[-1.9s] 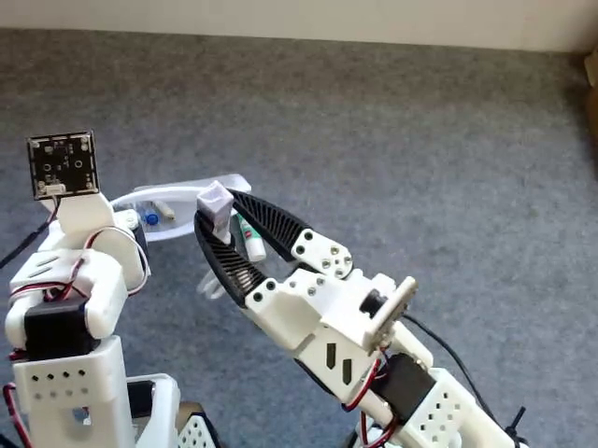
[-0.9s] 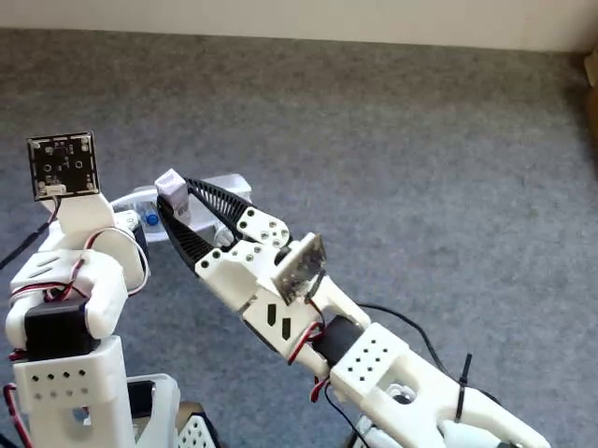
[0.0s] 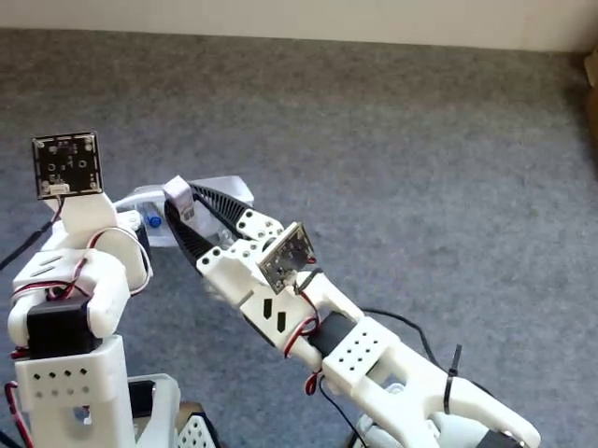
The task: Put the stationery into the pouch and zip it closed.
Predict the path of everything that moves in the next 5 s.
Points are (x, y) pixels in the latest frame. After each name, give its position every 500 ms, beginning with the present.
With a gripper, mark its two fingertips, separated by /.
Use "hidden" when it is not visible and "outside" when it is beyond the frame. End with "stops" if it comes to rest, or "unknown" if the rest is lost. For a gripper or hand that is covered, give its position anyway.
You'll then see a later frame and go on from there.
translucent zipper pouch: (181, 211) (182, 212) (183, 212) (182, 211) (180, 210) (161, 209) (135, 209) (138, 214) (125, 208) (120, 205) (120, 205)
white eraser: (180, 198) (183, 200) (185, 200) (182, 208) (179, 217) (160, 219) (127, 217) (112, 221) (103, 214) stops
pen with dark blue cap: (149, 217) (152, 217) (154, 217) (153, 218) (153, 219) (136, 218) (117, 218) (127, 219) (122, 214) stops
left gripper: (112, 206)/(121, 207) (113, 206)/(122, 207) (114, 206)/(122, 207) (112, 206)/(121, 207) (110, 206)/(119, 207) (89, 211)/(97, 211) (61, 221)/(70, 220) (66, 226)/(74, 224) (54, 224)/(62, 222) (49, 223)/(57, 221) (49, 223)/(57, 221)
right gripper: (168, 201)/(189, 184) (170, 205)/(191, 186) (171, 208)/(195, 186) (175, 220)/(202, 192) (179, 232)/(208, 199) (183, 236)/(219, 207) (207, 214)/(249, 197) (253, 186)/(287, 171) (254, 205)/(284, 192) (248, 221)/(276, 208) (240, 232)/(266, 219)

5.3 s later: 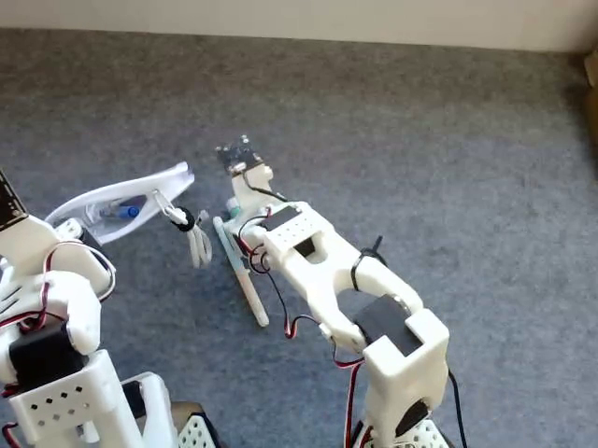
translucent zipper pouch: (120, 205) (120, 205) (120, 205) (120, 205) (120, 205) (121, 205) (127, 206) (135, 207) stops
green and white glue stick: (246, 231) (255, 233) (269, 237) (274, 244) (276, 244) (274, 242) (274, 236) (275, 232) (278, 229) (274, 223) (263, 200)
left gripper: (49, 223)/(57, 221) (49, 223)/(57, 221) (49, 223)/(57, 221) (49, 223)/(57, 221) (49, 223)/(57, 221) (50, 222)/(58, 220) (57, 219)/(65, 217) (64, 216)/(73, 215) stops
right gripper: (237, 236)/(263, 225) (246, 237)/(269, 227) (258, 236)/(277, 227) (262, 239)/(280, 231) (263, 241)/(281, 232) (262, 238)/(280, 229) (261, 232)/(279, 223) (262, 227)/(281, 219) (264, 222)/(284, 214) (261, 219)/(282, 209) (251, 206)/(274, 195)

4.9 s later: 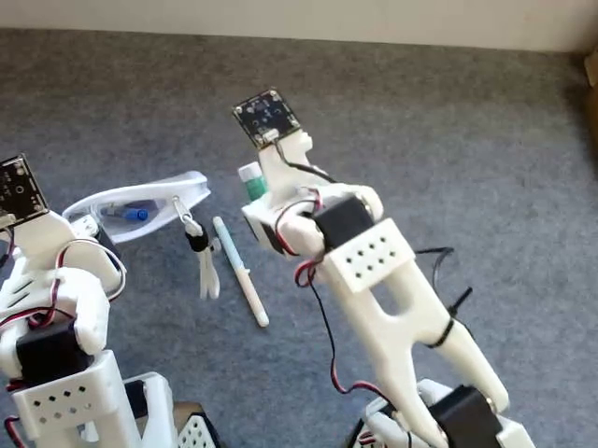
translucent zipper pouch: (135, 207) (135, 207) (135, 207) (141, 208) (170, 213) (199, 217) (200, 220) (200, 222) (201, 222) (196, 223) (195, 223)
white eraser: (108, 210) (108, 210) (108, 210) (114, 210) (145, 210) (175, 209) (175, 212) (175, 214) (176, 213) (167, 214) (165, 215)
green and white glue stick: (264, 203) (254, 193) (235, 202) (232, 190) (234, 186) (235, 183) (234, 193) (221, 209) (213, 206) (205, 222) (201, 227)
pen with dark blue cap: (126, 214) (126, 214) (126, 214) (132, 214) (161, 215) (191, 216) (189, 219) (187, 221) (186, 219) (177, 220) (176, 221)
left gripper: (64, 216)/(73, 215) (64, 216)/(73, 215) (65, 216)/(73, 215) (71, 215)/(79, 214) (98, 209)/(106, 210) (124, 204)/(133, 206) (125, 205)/(134, 207) (126, 205)/(135, 207) (128, 205)/(136, 207) (121, 208)/(130, 209) (120, 208)/(129, 210)
right gripper: (252, 207)/(275, 196) (241, 207)/(267, 194) (223, 219)/(252, 201) (217, 203)/(246, 188) (216, 196)/(249, 183) (215, 189)/(251, 178) (213, 200)/(251, 188) (201, 218)/(239, 203) (196, 215)/(229, 199) (184, 226)/(209, 203) (178, 234)/(203, 200)

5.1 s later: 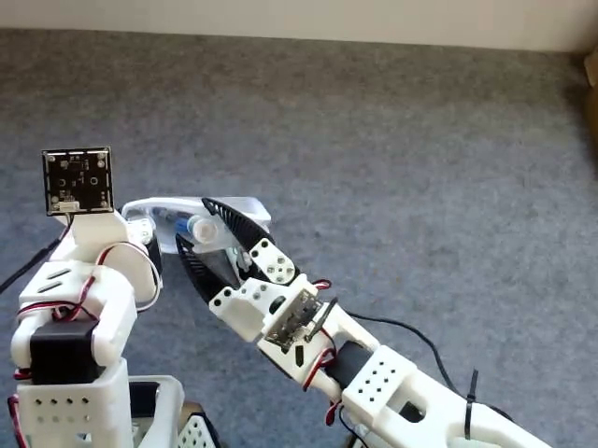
translucent zipper pouch: (195, 223) (160, 218) (178, 217) (197, 216) (140, 210) (94, 205) stops
white eraser: (165, 215) (136, 217) hidden hidden hidden (110, 209) stops
green and white glue stick: (200, 228) (162, 225) (178, 225) (195, 226) (132, 225) (82, 224) stops
pen with dark blue cap: (177, 221) (145, 219) (159, 218) (173, 217) hidden hidden hidden hidden hidden hidden hidden
left gripper: (121, 208)/(129, 210) (85, 215)/(93, 215) (106, 210)/(114, 211) (127, 205)/(136, 207) (70, 218)/(78, 217) (24, 228)/(33, 225) stops
right gripper: (178, 235)/(203, 199) (189, 241)/(213, 205) (231, 205)/(252, 182) (273, 170)/(292, 160) (263, 176)/(281, 167) (252, 187)/(270, 179) (234, 219)/(256, 208) (220, 246)/(244, 233) (220, 254)/(244, 243) (229, 256)/(246, 248) (238, 252)/(250, 246)

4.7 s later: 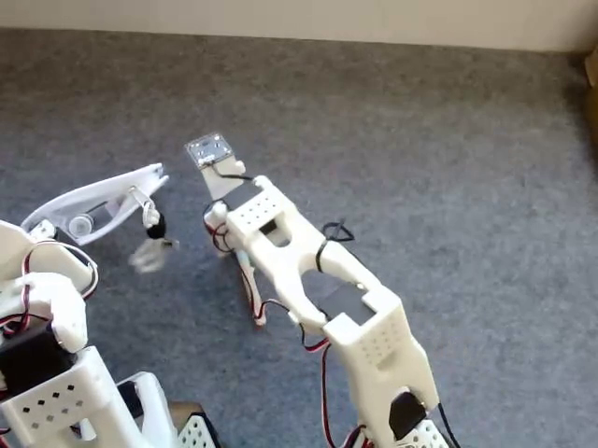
translucent zipper pouch: (94, 205) (94, 205) (94, 205) (101, 205) (142, 213) (174, 225) (181, 229) (177, 223) (170, 215) stops
white eraser: (110, 209) (110, 209) (110, 209) (115, 209) (144, 218) hidden hidden hidden (145, 208) stops
green and white glue stick: (82, 224) (82, 224) (82, 224) (86, 223) (118, 222) (151, 227) (167, 227) (173, 221) (173, 214) stops
pastel blue and pink pen: (246, 272) (254, 267) (261, 263) (268, 259) (276, 254) (278, 244) (284, 226) (293, 215) (282, 224) (250, 228) (241, 233)
pen with dark blue cap: hidden hidden hidden hidden (121, 224) (128, 227) (135, 227) (136, 224) hidden hidden hidden
left gripper: (24, 228)/(33, 225) (24, 228)/(33, 225) (24, 228)/(33, 225) (30, 225)/(38, 223) (65, 219)/(73, 218) (96, 220)/(104, 222) (104, 221)/(113, 224) (101, 214)/(109, 216) (97, 204)/(105, 205) stops
right gripper: (234, 255)/(247, 249) (241, 250)/(253, 245) (247, 246)/(259, 240) (254, 241)/(267, 236) (263, 236)/(275, 230) (265, 222)/(277, 217) (270, 201)/(283, 195) (276, 182)/(292, 176) (261, 188)/(282, 179) (233, 204)/(255, 193) (234, 217)/(262, 203)

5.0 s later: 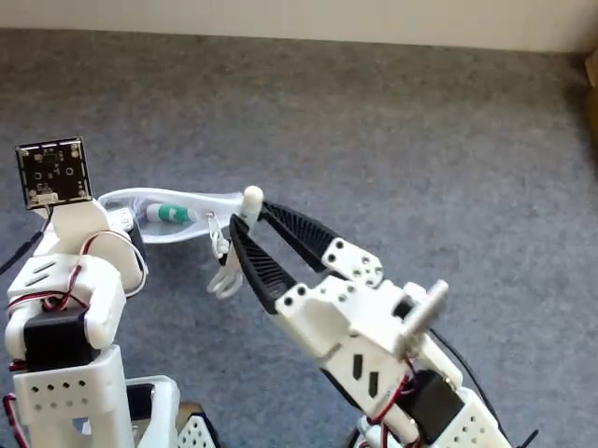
pastel blue and pink pen: (241, 233) (253, 224) (225, 201) (205, 202) (183, 216) (172, 222) (171, 222) (171, 223) (171, 221) stops
right gripper: (234, 217)/(262, 203) (250, 215)/(269, 199) (221, 191)/(252, 180) (201, 193)/(230, 184) (189, 230)/(217, 202) (184, 250)/(215, 209) (186, 263)/(220, 214) (189, 280)/(223, 231) (207, 273)/(241, 226) (216, 277)/(251, 232) (211, 281)/(246, 239)

